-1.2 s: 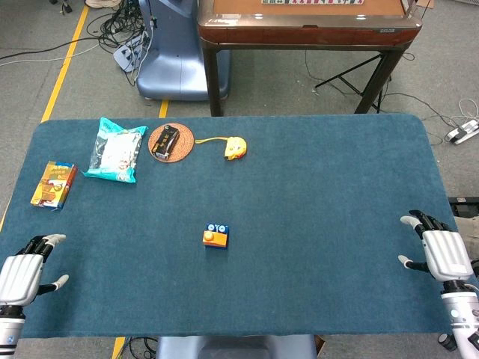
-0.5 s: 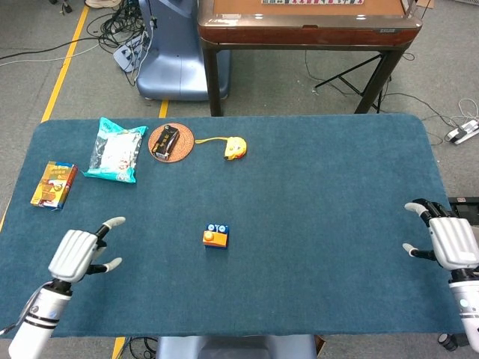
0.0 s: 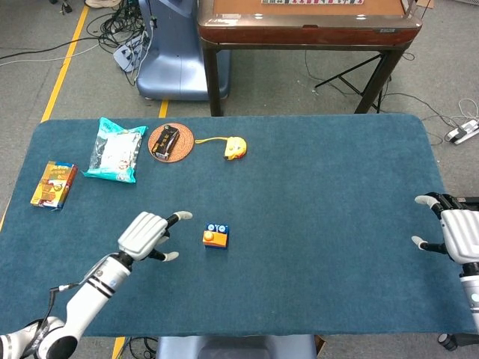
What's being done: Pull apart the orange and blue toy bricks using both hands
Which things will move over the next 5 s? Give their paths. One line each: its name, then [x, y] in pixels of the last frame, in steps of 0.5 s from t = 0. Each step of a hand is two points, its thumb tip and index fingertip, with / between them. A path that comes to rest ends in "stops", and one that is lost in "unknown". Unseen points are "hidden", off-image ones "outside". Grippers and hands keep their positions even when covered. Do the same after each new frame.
orange toy brick: [215, 239] [215, 239] [215, 239] [215, 238] [217, 238] [219, 238] [208, 220] [198, 196] [200, 189] [206, 191] [209, 191]
blue toy brick: [216, 236] [216, 236] [216, 236] [217, 236] [219, 236] [221, 236] [212, 219] [205, 196] [208, 190] [213, 191] [215, 192]
left robot hand: [178, 254]/[192, 215] [204, 255]/[219, 222] [207, 252]/[217, 227] [208, 247]/[213, 229] [210, 245]/[213, 229] [213, 245]/[215, 229] [204, 229]/[203, 212] [195, 207]/[190, 190] [198, 200]/[192, 184] [203, 201]/[198, 185] [206, 202]/[201, 185]
right robot hand: [412, 237]/[415, 199] [416, 239]/[419, 202] [415, 241]/[418, 205] [413, 243]/[416, 207] [411, 243]/[414, 208] [411, 242]/[414, 207] [375, 222]/[376, 187] [313, 200]/[311, 166] [266, 191]/[262, 155] [243, 197]/[237, 158] [233, 202]/[226, 163]

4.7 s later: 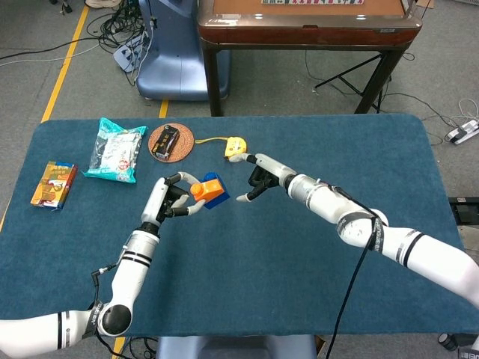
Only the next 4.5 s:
orange toy brick: [207, 191] [210, 191] [215, 194] [214, 194] [214, 194] [208, 197] [197, 214] [178, 224] stops
blue toy brick: [214, 191] [216, 192] [217, 194] [217, 194] [218, 196] [234, 196] [254, 211] [257, 238] stops
left robot hand: [204, 201]/[200, 185] [207, 203]/[202, 185] [212, 205]/[207, 188] [211, 205]/[207, 188] [211, 204]/[207, 188] [205, 208]/[201, 192] [205, 220]/[197, 184] [190, 226]/[181, 177] [135, 238]/[129, 187] [74, 254]/[67, 205]
right robot hand: [237, 199]/[230, 159] [231, 203]/[223, 165] [227, 204]/[219, 174] [227, 203]/[222, 178] [227, 206]/[224, 181] [244, 205]/[239, 180] [265, 208]/[255, 170] [291, 204]/[279, 160] [357, 204]/[350, 174] [419, 228]/[419, 196]

